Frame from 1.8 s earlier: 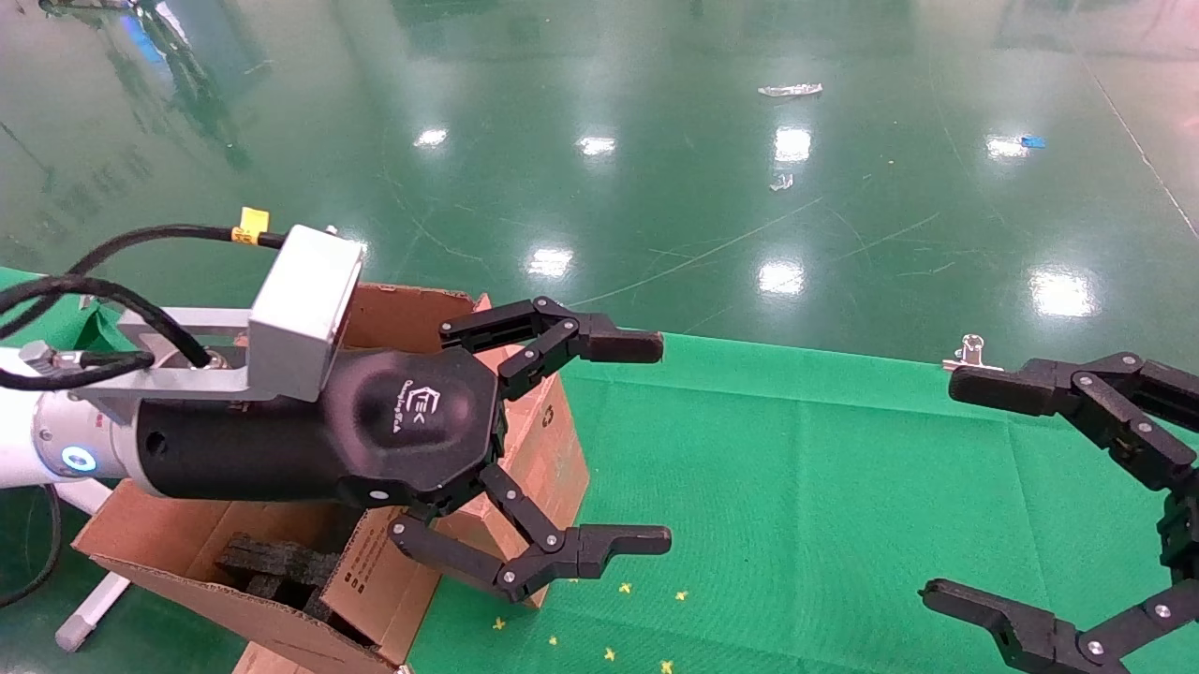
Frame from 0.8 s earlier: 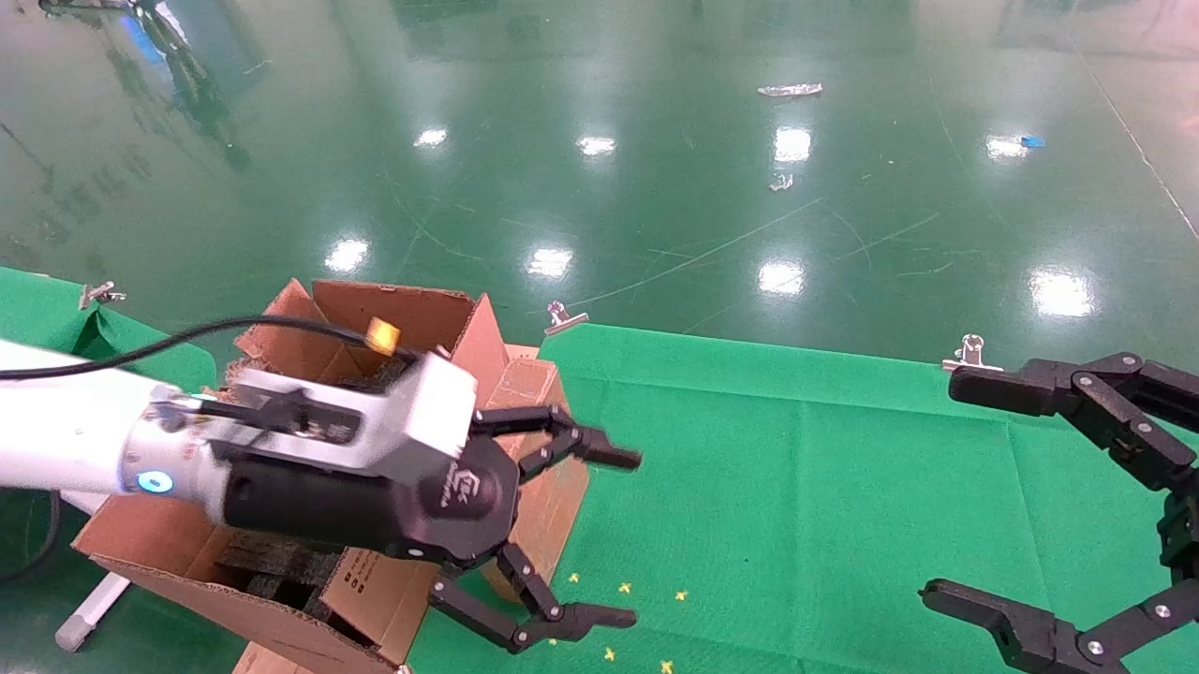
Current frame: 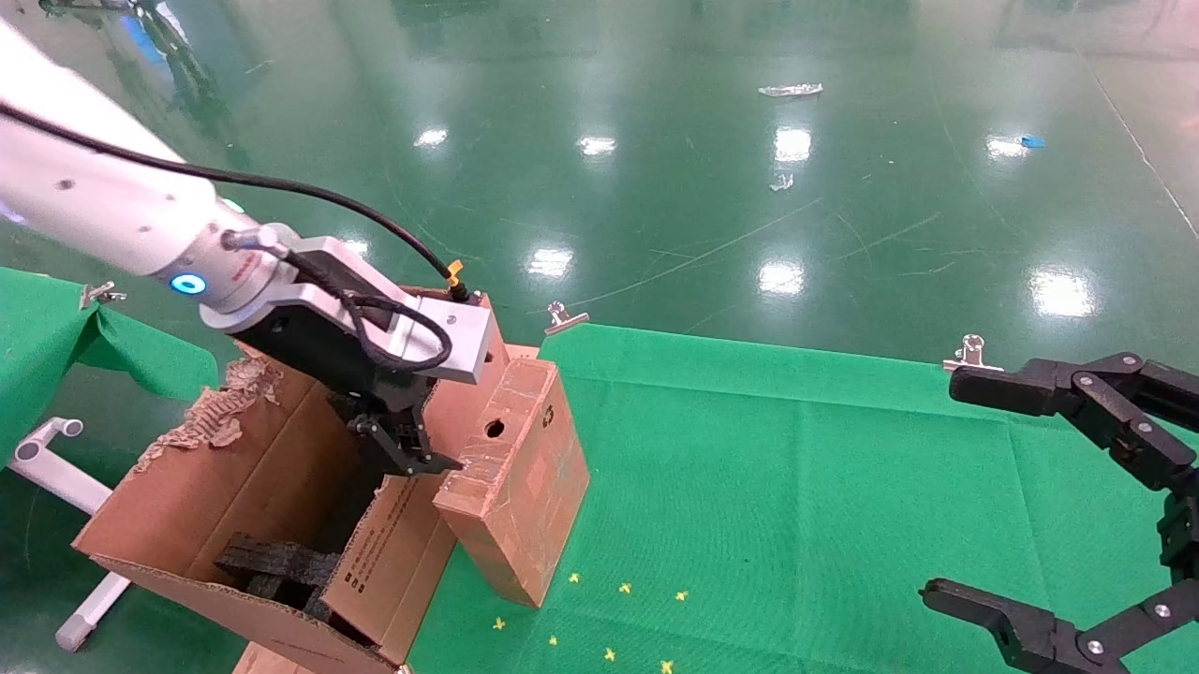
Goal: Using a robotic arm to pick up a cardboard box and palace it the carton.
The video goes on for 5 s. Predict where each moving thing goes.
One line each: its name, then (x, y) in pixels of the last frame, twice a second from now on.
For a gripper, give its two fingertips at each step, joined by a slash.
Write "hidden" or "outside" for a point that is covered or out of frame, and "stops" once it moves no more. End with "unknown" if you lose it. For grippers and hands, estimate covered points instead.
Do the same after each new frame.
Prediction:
small brown cardboard box: (515, 479) (511, 479) (511, 479) (511, 479) (511, 479) (497, 417) (472, 313) (447, 208) (389, 230) (309, 336) (247, 428)
left gripper: (487, 371)/(461, 466) (491, 403)/(455, 498) (510, 399)/(509, 438) (506, 431)/(534, 453) (480, 468)/(523, 491) (446, 421)/(486, 441) (408, 327)/(438, 346) (371, 232)/(390, 251) (315, 252)/(332, 270) (246, 347)/(266, 364) (196, 432)/(219, 449)
right gripper: (952, 384)/(924, 594) (952, 384)/(924, 594) (952, 384)/(924, 594) (952, 384)/(924, 594) (948, 386)/(920, 588) (937, 402)/(914, 563) (923, 426)/(907, 527) (909, 451)/(900, 492) (903, 461)/(897, 477) stops

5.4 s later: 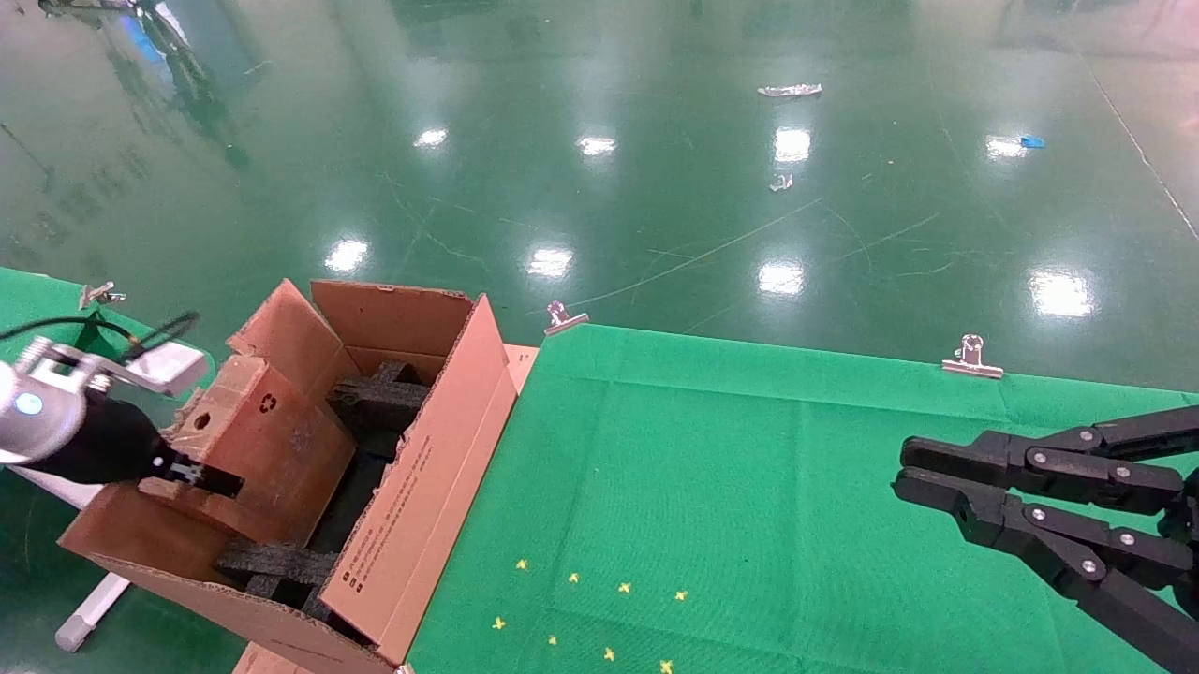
small brown cardboard box: (253, 455) (285, 472) (296, 470) (296, 470) (299, 470) (307, 479) (315, 491) (322, 500) stops
left gripper: (214, 470)/(240, 487) (259, 505)/(294, 522) (264, 498)/(298, 511) (256, 495)/(306, 513) (255, 481)/(312, 500) (294, 415)/(340, 432) (343, 337)/(374, 351) (406, 280)/(432, 300) (522, 302)/(564, 357) (608, 318)/(643, 408) (649, 331)/(670, 476)
right gripper: (903, 451)/(894, 485) (914, 417)/(894, 526) (940, 391)/(912, 575) (950, 385)/(922, 590) stops

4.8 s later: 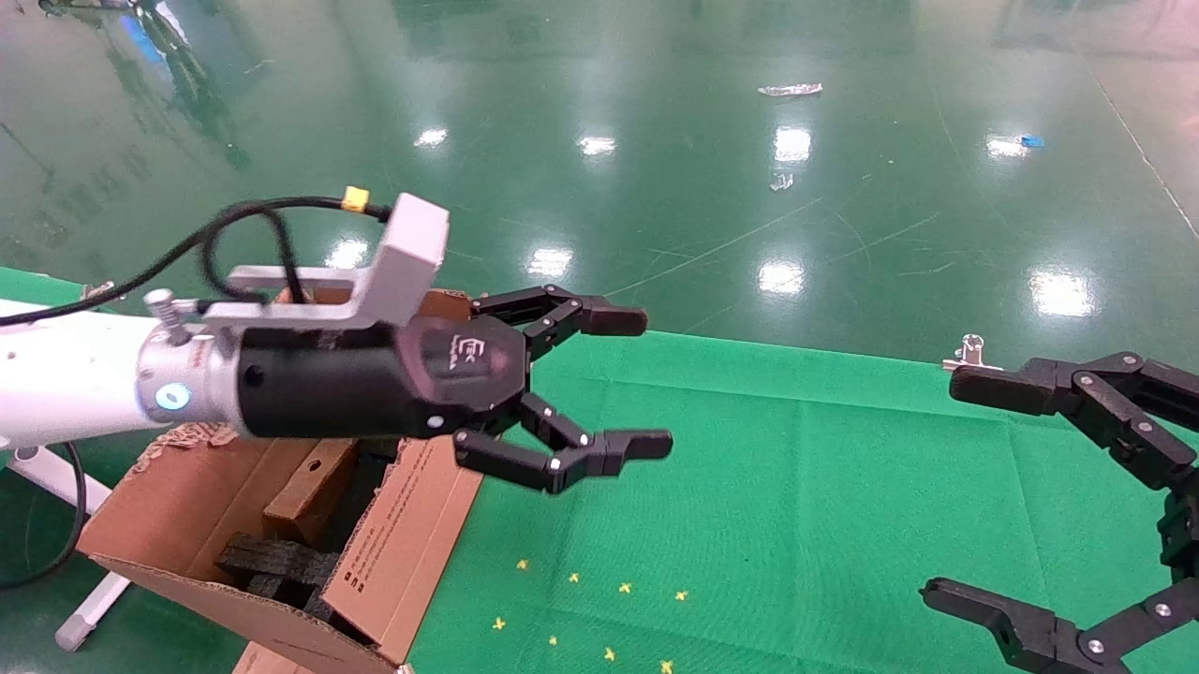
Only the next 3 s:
left gripper: (644, 322)/(671, 444) (657, 343)/(668, 524) (661, 349)/(668, 548) stops

